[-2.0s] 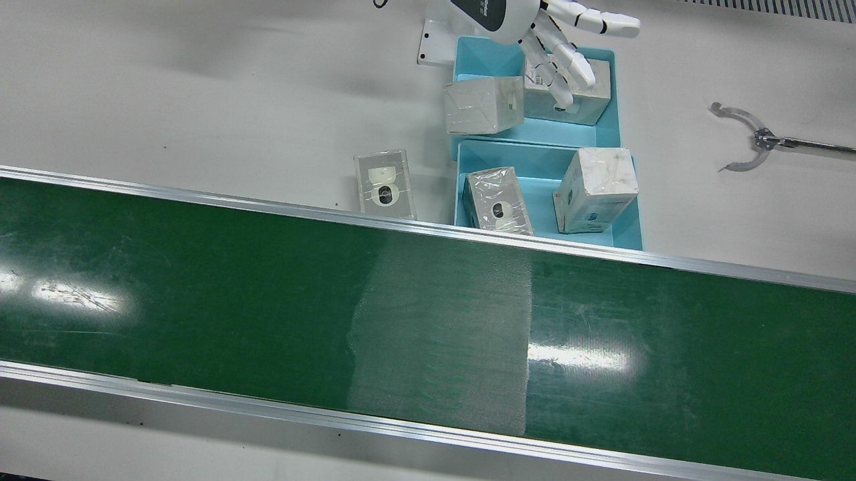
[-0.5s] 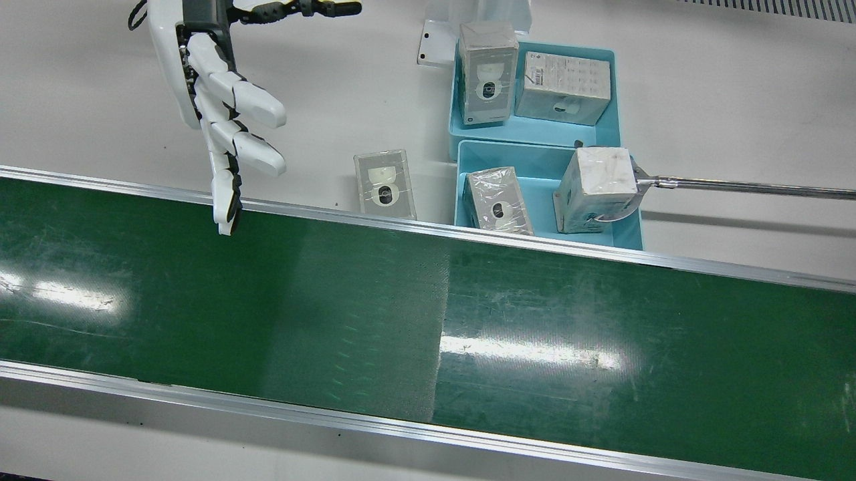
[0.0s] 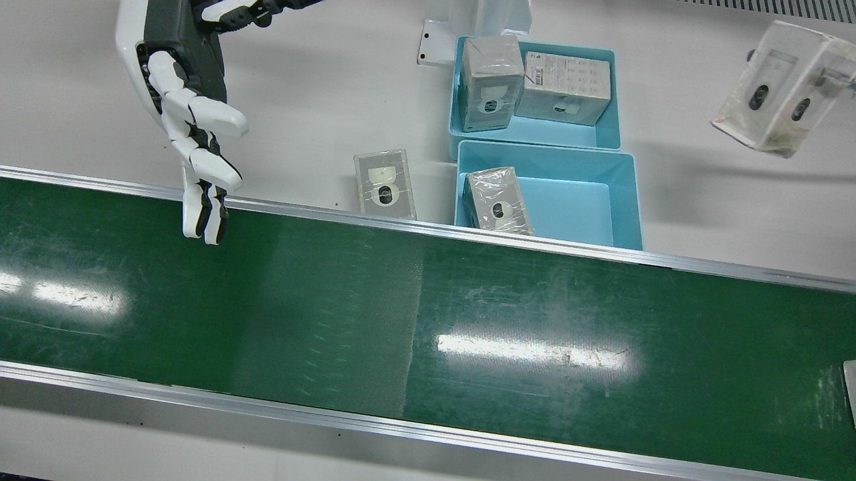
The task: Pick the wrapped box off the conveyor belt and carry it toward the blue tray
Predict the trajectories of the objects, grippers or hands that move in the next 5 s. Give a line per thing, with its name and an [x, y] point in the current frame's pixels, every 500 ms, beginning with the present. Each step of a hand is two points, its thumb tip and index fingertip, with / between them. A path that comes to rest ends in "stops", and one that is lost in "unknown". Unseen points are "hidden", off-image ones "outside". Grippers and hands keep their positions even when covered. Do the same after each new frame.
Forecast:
large white wrapped box: [853, 393] [842, 389] [830, 385] [819, 381] [797, 374] [775, 367] [760, 363] [740, 360] [698, 355] [656, 349] [619, 344]
wrapped box with printed label: [564, 88] [564, 88] [564, 88] [564, 88] [564, 88] [564, 88] [564, 88] [603, 89] [701, 92] [798, 95] hidden
metal reacher tool: [843, 76] [787, 79] [731, 81] [675, 84] [737, 83] [799, 81] [820, 97] [796, 123] hidden hidden hidden
five-fingered robot hand: [325, 0]/[245, 128] [315, 34]/[231, 184] [305, 69]/[217, 239] [294, 103]/[203, 294] [288, 103]/[215, 286] [282, 103]/[227, 279] [277, 100]/[228, 278] [275, 91]/[219, 274] [274, 79]/[219, 252] [272, 66]/[219, 229] [269, 64]/[217, 221]

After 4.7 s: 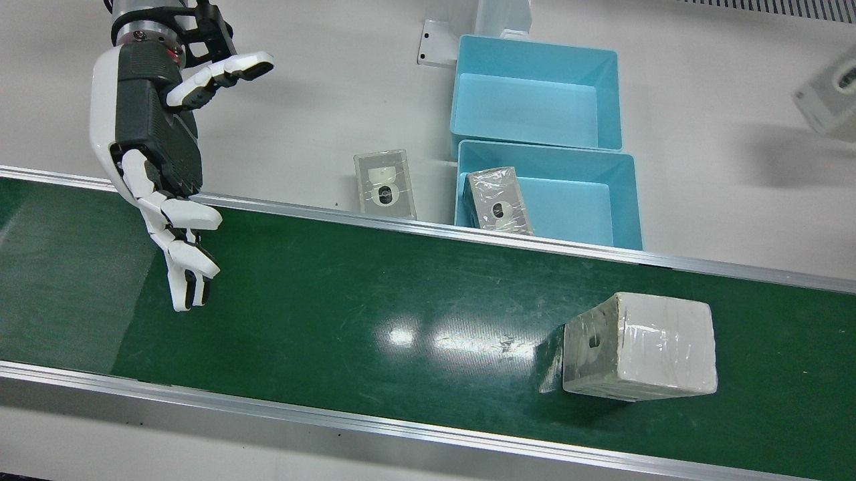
large white wrapped box: [639, 347] [605, 342] [571, 337] [535, 332] [493, 326] [452, 320] [414, 315] [388, 311] [356, 307] [315, 300] [321, 267]
small shiny wrapped box: [498, 206] [498, 206] [498, 206] [501, 205] [520, 204] [538, 202] [555, 200] [562, 197] [545, 198] hidden hidden
five-fingered robot hand: [272, 61]/[219, 220] [267, 65]/[215, 221] [263, 69]/[211, 222] [261, 77]/[207, 227] [269, 99]/[206, 247] [276, 121]/[205, 267] [284, 151]/[207, 296] [296, 203]/[224, 349] [326, 224]/[265, 371] [350, 236]/[307, 356] [356, 210]/[330, 318]

